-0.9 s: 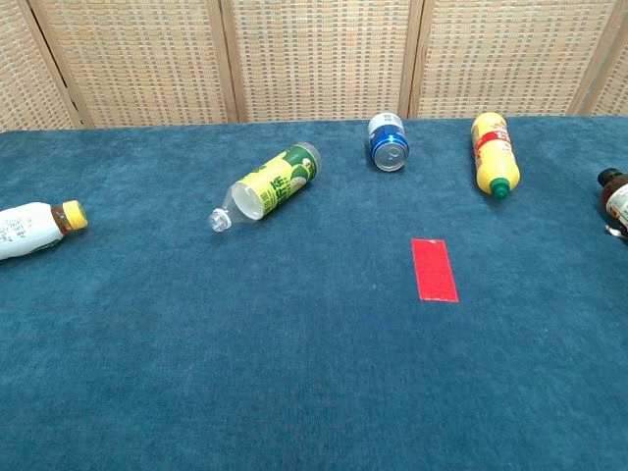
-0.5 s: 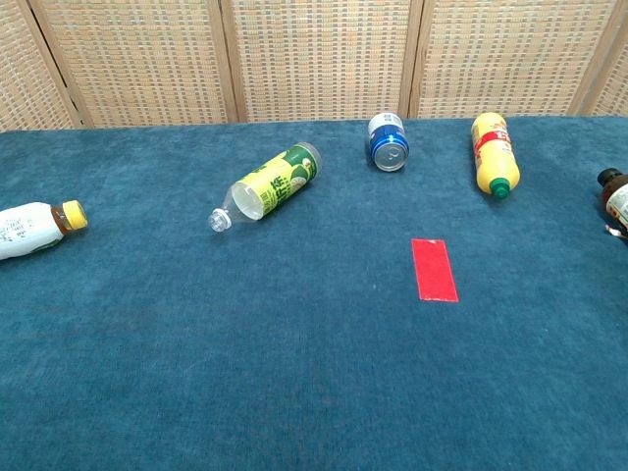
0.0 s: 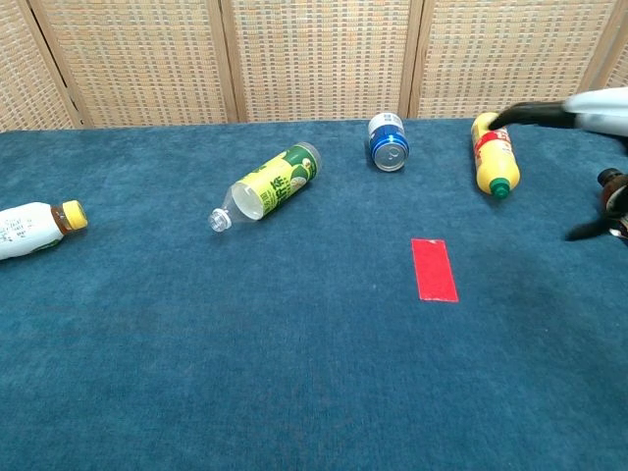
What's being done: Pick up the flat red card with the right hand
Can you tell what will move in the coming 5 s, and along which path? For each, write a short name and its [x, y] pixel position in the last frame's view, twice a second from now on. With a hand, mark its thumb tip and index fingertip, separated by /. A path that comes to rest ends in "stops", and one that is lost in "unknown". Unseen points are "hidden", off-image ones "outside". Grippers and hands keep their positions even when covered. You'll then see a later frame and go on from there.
right robot hand: [567, 237]/[490, 128] [469, 281]/[402, 189] [430, 301]/[371, 220] [432, 297]/[377, 220] [447, 273]/[395, 190] [449, 275]/[398, 202] [433, 288]/[383, 208] [427, 286]/[420, 267] [435, 291]/[434, 278] [440, 293]/[441, 282] [443, 290]/[445, 282]

